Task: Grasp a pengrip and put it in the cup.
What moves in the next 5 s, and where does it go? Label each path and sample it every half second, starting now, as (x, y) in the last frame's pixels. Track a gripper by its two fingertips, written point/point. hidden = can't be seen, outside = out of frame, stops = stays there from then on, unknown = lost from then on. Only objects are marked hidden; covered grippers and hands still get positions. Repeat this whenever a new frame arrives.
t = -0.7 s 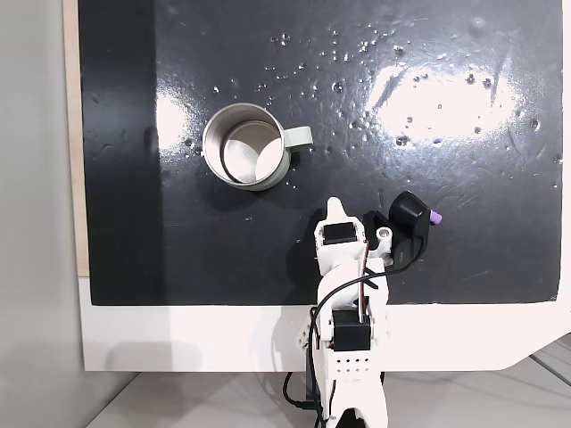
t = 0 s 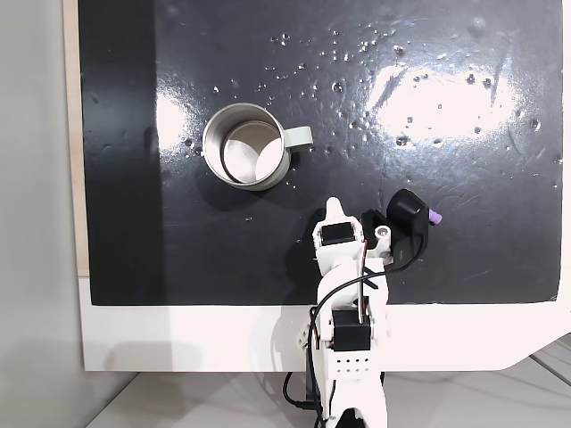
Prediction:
purple pen grip: (426, 212) (426, 212) (426, 212) (426, 212) (426, 212) (426, 212) (426, 212) (426, 212) (423, 219) (406, 206) (356, 160)
gripper: (340, 200)/(340, 200) (395, 217)/(395, 217) (458, 204)/(458, 204) (464, 207)/(464, 207) (438, 228)/(438, 228) (437, 223)/(437, 223) (434, 217)/(442, 202) (424, 224)/(438, 195) (423, 230)/(426, 223) (420, 214)/(420, 213) (363, 147)/(363, 146)

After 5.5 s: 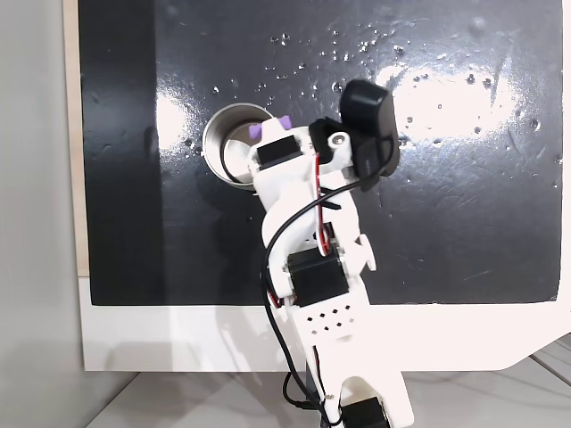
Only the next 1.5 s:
purple pen grip: (270, 127) (223, 172) (229, 152) (260, 147)
gripper: (275, 124)/(274, 123) (227, 169)/(226, 168) (237, 155)/(227, 143) (240, 153)/(226, 134)

